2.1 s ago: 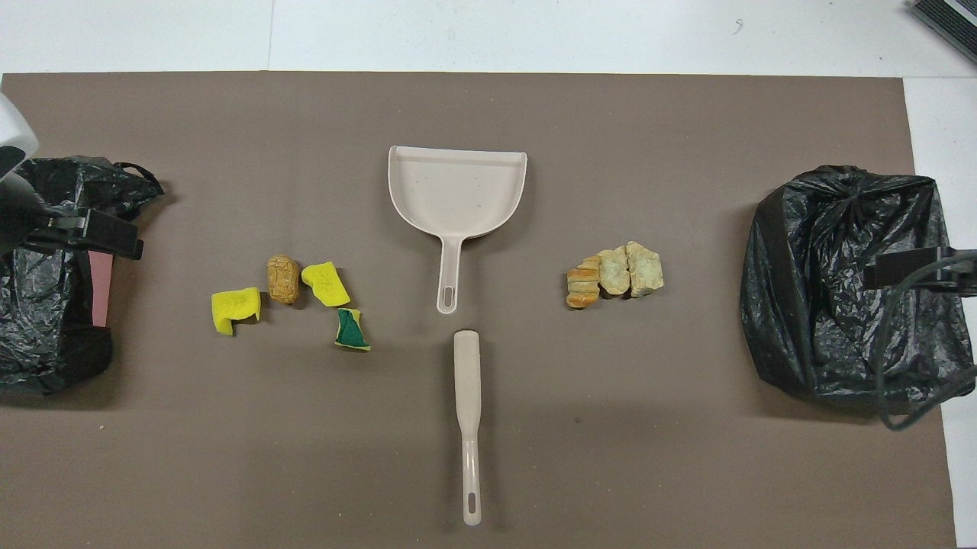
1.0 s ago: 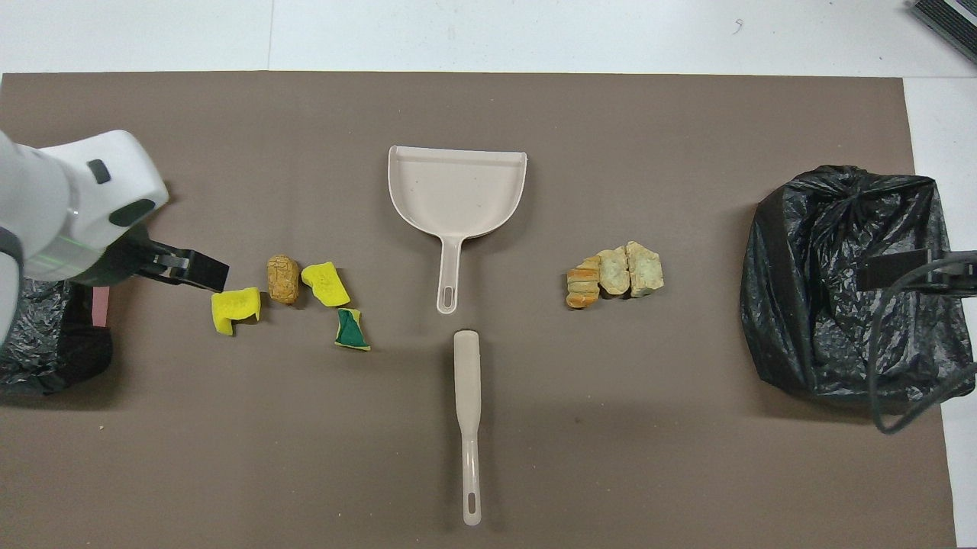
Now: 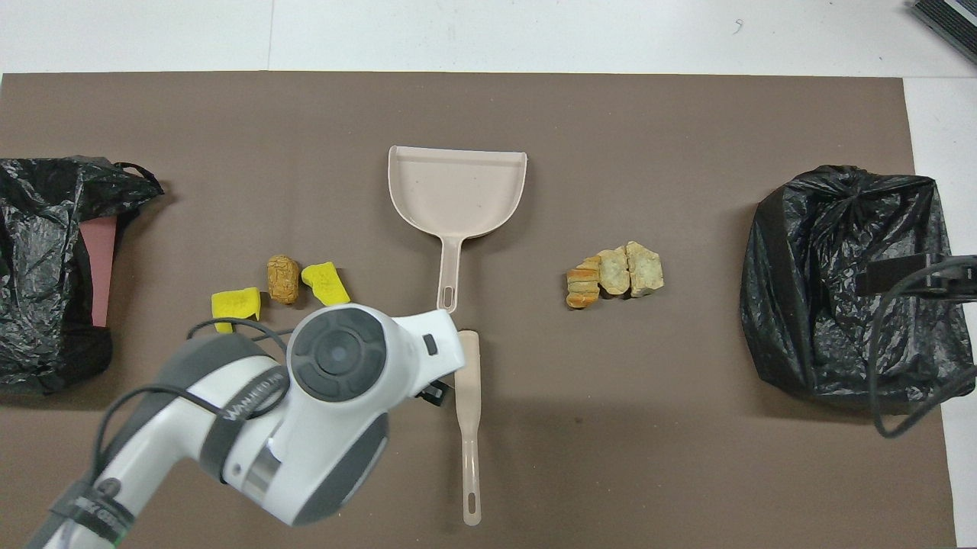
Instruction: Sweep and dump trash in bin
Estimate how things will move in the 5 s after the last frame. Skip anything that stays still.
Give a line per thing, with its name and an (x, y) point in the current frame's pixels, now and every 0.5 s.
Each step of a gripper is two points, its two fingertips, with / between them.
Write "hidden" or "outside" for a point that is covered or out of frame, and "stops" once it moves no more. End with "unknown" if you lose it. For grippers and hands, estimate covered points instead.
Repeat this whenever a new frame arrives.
beige hand brush: (469, 422) (469, 422) (469, 422) (462, 420) (438, 413) (358, 368) (234, 323) (189, 314) (198, 319) (229, 320) (240, 325)
notched yellow sponge piece: (235, 308) (235, 308) (235, 308) (235, 308) (235, 308) (235, 308) (235, 308) (235, 308) (243, 309) (273, 314) (283, 317)
robot's left gripper: (429, 386)/(373, 360) (494, 442)/(436, 423) (492, 451)/(435, 438) (487, 453)/(451, 447) (458, 446)/(442, 445) (375, 394)/(358, 397) (241, 342)/(224, 344) (167, 342)/(151, 344) (201, 347)/(185, 348) (235, 347)/(219, 348) (246, 353)/(230, 353)
robot's right gripper: (952, 290)/(863, 284) (956, 298)/(868, 292) (949, 297)/(860, 293) (911, 312)/(828, 313) (885, 303)/(805, 304) (760, 276)/(688, 273) (587, 273)/(524, 264) (483, 267)/(425, 259) (474, 264)/(426, 260) (461, 265)/(442, 267) (532, 265)/(518, 280)

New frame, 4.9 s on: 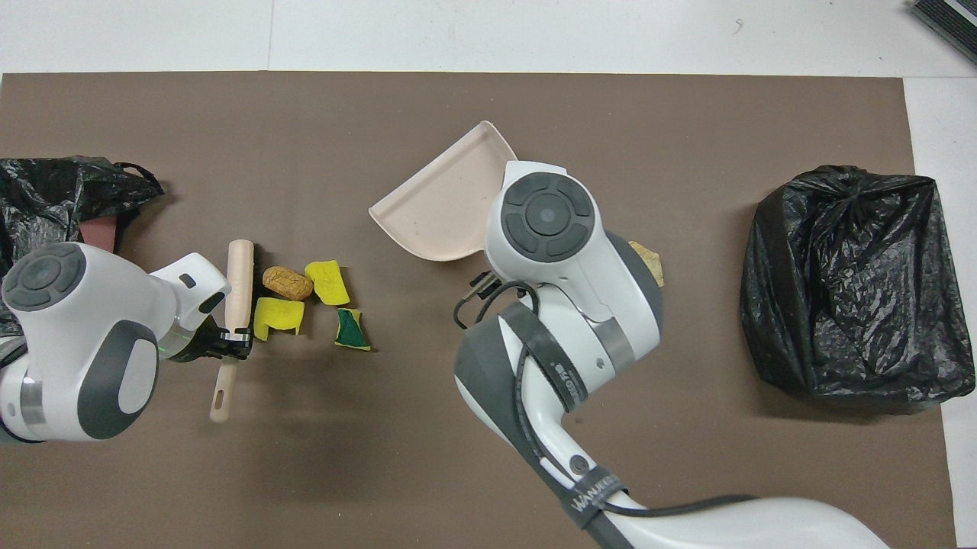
beige dustpan: (456, 206) (467, 285) (460, 324) (450, 326) (455, 325) (459, 319) (476, 300) (594, 248) (760, 246) (909, 291) (946, 317)
beige hand brush: (235, 323) (259, 334) (297, 343) (355, 352) (404, 369) (376, 367) (341, 369) (354, 384) (421, 437) (435, 448) (441, 447)
notched yellow sponge piece: (278, 316) (301, 322) (337, 326) (393, 332) (437, 347) (432, 342) (454, 321) (564, 270) (726, 272) (872, 319) (905, 344)
brown nugget: (287, 282) (306, 286) (342, 287) (415, 289) (456, 307) (461, 304) (486, 285) (607, 236) (765, 235) (908, 277) (898, 298)
yellow sponge piece: (327, 282) (345, 281) (375, 271) (406, 263) (447, 277) (449, 272) (477, 251) (601, 193) (756, 192) (892, 236) (903, 260)
green and yellow sponge piece: (351, 331) (351, 331) (373, 332) (426, 339) (462, 349) (465, 346) (489, 328) (603, 285) (766, 285) (918, 326) (950, 341)
robot's left gripper: (239, 350)/(224, 351) (266, 362)/(250, 362) (296, 368)/(280, 368) (358, 376)/(343, 376) (418, 398)/(403, 397) (393, 395)/(377, 395) (348, 392)/(331, 393) (365, 408)/(348, 410) (431, 461)/(414, 463) (448, 468)/(424, 470) (441, 398)/(383, 413)
robot's right gripper: (520, 257)/(503, 269) (550, 310)/(544, 329) (539, 330)/(536, 349) (526, 330)/(523, 349) (526, 330)/(522, 349) (527, 328)/(523, 347) (559, 312)/(553, 331) (699, 278)/(689, 299) (862, 273)/(854, 295) outside outside

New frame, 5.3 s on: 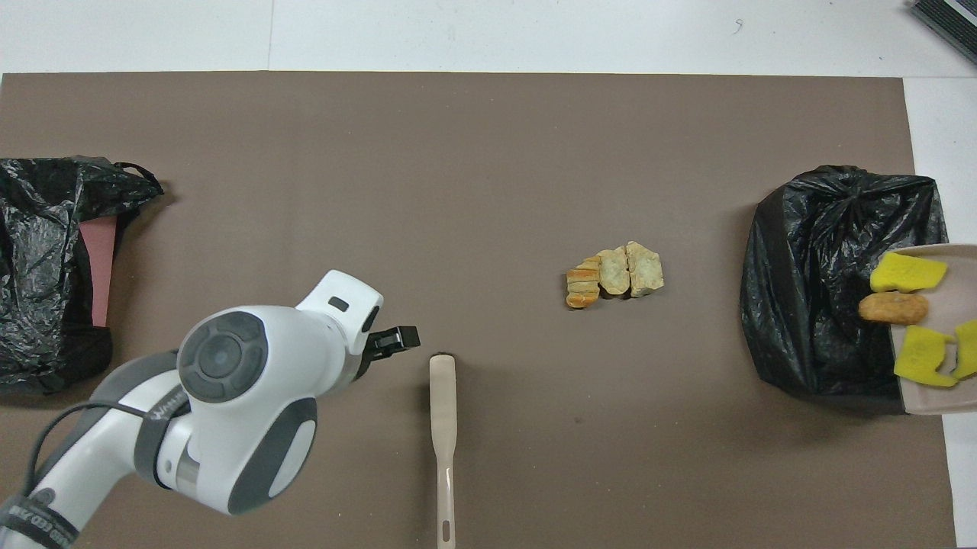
beige dustpan: (965, 331) (968, 325) (969, 341) (888, 315) (791, 284) (655, 241) (524, 208) (434, 204) (425, 201) (426, 209) (426, 209)
notched yellow sponge piece: (922, 357) (880, 346) (885, 351) hidden hidden hidden (884, 349) stops
brown nugget: (893, 308) (834, 325) (832, 322) hidden hidden hidden (832, 322) stops
yellow sponge piece: (908, 273) (877, 270) (881, 276) hidden hidden hidden (881, 276) stops
green and yellow sponge piece: (966, 349) (921, 345) (902, 352) hidden hidden hidden (927, 354) stops
robot's left gripper: (402, 339)/(345, 356) (303, 256)/(243, 261) (203, 232)/(137, 225) (121, 236)/(46, 234) (93, 251)/(12, 254) (83, 269)/outside (84, 273)/outside (89, 278)/(4, 275) (94, 285)/(10, 282) (135, 282)/(56, 275) (232, 267)/(164, 253)
robot's right gripper: outside outside outside outside (896, 332)/(875, 349) (703, 300)/(679, 307) (530, 278)/(509, 279) (440, 269)/(421, 269) (438, 265)/(413, 265) (456, 275)/(397, 276) (481, 375)/(417, 376)

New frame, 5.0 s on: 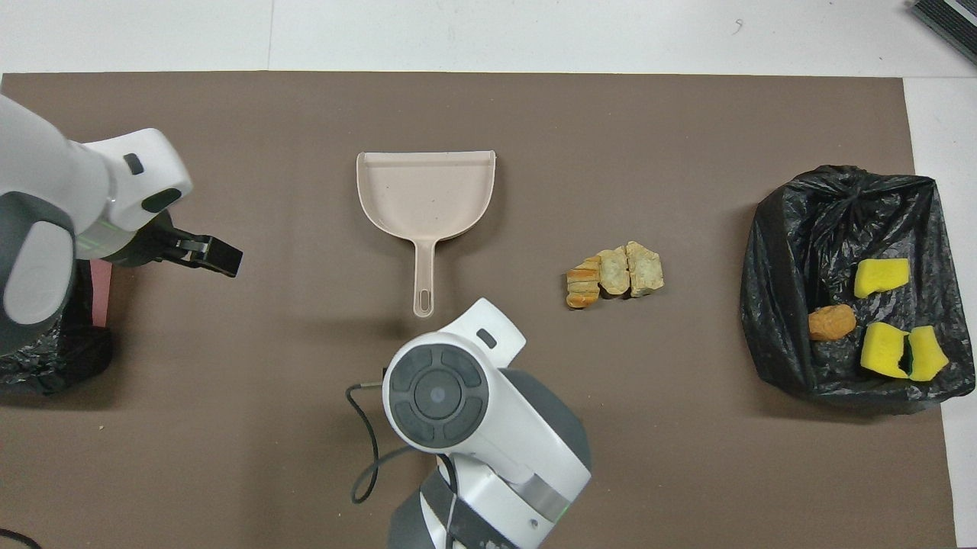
beige dustpan: (426, 209) (426, 209) (426, 209) (426, 209) (422, 202) (400, 185) (374, 193) (366, 238) (387, 271) (422, 288) (449, 283)
beige hand brush: (444, 447) (444, 447) (444, 447) (446, 445) (467, 431) (543, 386) (652, 338) (719, 319) (663, 333) (587, 345) (526, 340)
striped bread piece: (583, 284) (583, 284) (583, 284) (583, 284) (583, 284) (583, 284) (583, 284) (583, 284) (561, 296) (510, 311) (472, 316)
pale bread piece: (614, 271) (614, 271) (614, 271) (614, 271) (614, 271) (614, 271) (614, 271) (614, 271) (583, 278) (516, 285) (455, 285)
pale bread piece: (644, 268) (644, 268) (644, 268) (644, 268) (644, 268) (644, 268) (644, 268) (644, 268) (610, 276) (544, 284) (484, 276)
robot's left gripper: (226, 268)/(157, 254) (330, 259)/(272, 241) (416, 269)/(359, 258) (447, 278)/(404, 274) (433, 275)/(414, 274) (387, 253)/(368, 249) (316, 253)/(300, 241) (278, 273)/(273, 255) (292, 294)/(291, 275) (339, 311)/(337, 292) (367, 313)/(364, 295)
robot's right gripper: (481, 367)/(416, 368) (476, 474)/(415, 477) (482, 491)/(428, 495) (462, 486)/(437, 488) (463, 474)/(448, 474) (546, 432)/(528, 432) (679, 375)/(661, 377) (743, 345)/(726, 350) (684, 365)/(668, 370) (608, 376)/(593, 380) (517, 381)/(501, 384)

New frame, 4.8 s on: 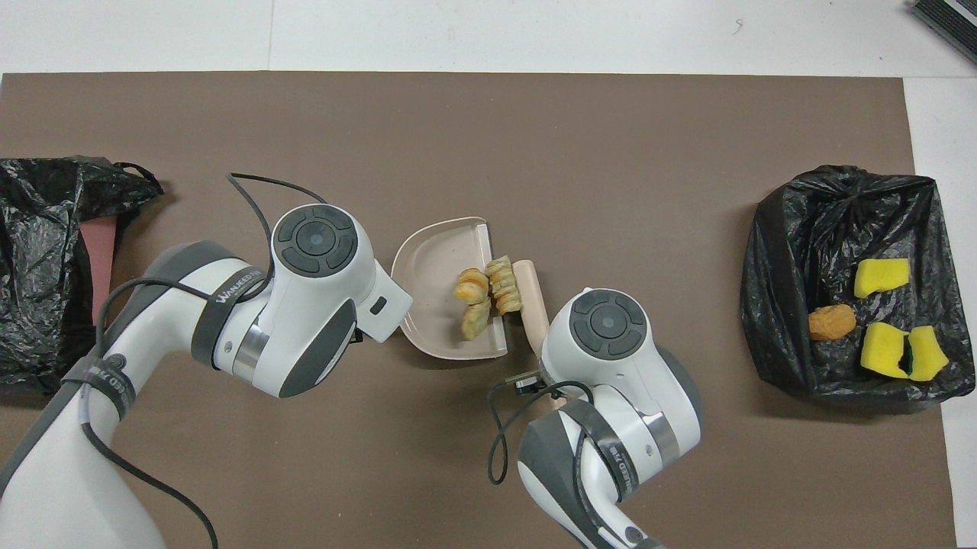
beige dustpan: (440, 291) (458, 275) (417, 248) (343, 232) (253, 228) (139, 245) (54, 263) hidden hidden (0, 252) (42, 234)
beige hand brush: (545, 348) (506, 331) (562, 351) (536, 407) (510, 437) stops
striped bread piece: (476, 317) (467, 316) (421, 289) (346, 275) (253, 273) (174, 285) hidden hidden (15, 303) stops
pale bread piece: (472, 287) (438, 284) (395, 257) (323, 239) (232, 234) (154, 242) hidden hidden (15, 236) (15, 236) hidden
pale bread piece: (504, 285) (463, 265) (417, 238) (345, 221) (257, 216) (177, 224) hidden (23, 281) (41, 283) (50, 284) (50, 284)
robot's left gripper: (353, 312)/(351, 293) (376, 307)/(372, 289) (326, 275)/(323, 257) (253, 246)/(253, 227) (144, 239)/(147, 218) outside outside outside outside outside outside
robot's right gripper: (558, 381)/(543, 385) (519, 369)/(503, 372) (588, 395)/(569, 397) (529, 464)/(511, 465) (517, 480)/(501, 481) (528, 475)/(497, 477) (561, 389)/(500, 387) (660, 292)/(592, 287) (827, 253)/(748, 252) (957, 273)/(864, 265) (967, 281)/(873, 272)

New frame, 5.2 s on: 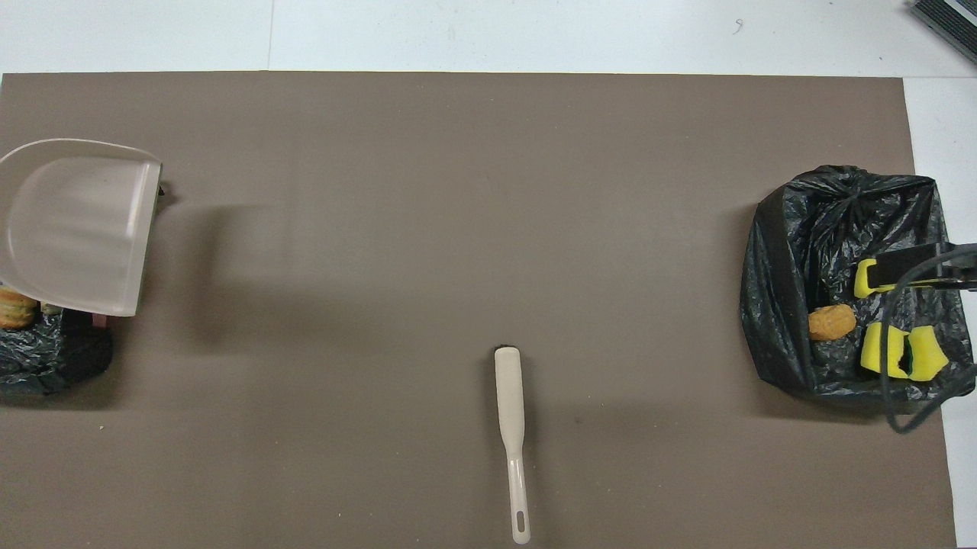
beige dustpan: (67, 224) (185, 226) (302, 218) (414, 221) (471, 236) (495, 245) stops
robot's left gripper: outside (59, 240)/(57, 217) (216, 271)/(204, 253) (366, 300)/(348, 290) (463, 314)/(443, 311) (503, 317)/(483, 317) (511, 297)/(464, 297) (420, 238)/(362, 247) (299, 206)/(239, 207) (179, 202)/(109, 200) (88, 229)/(6, 232)

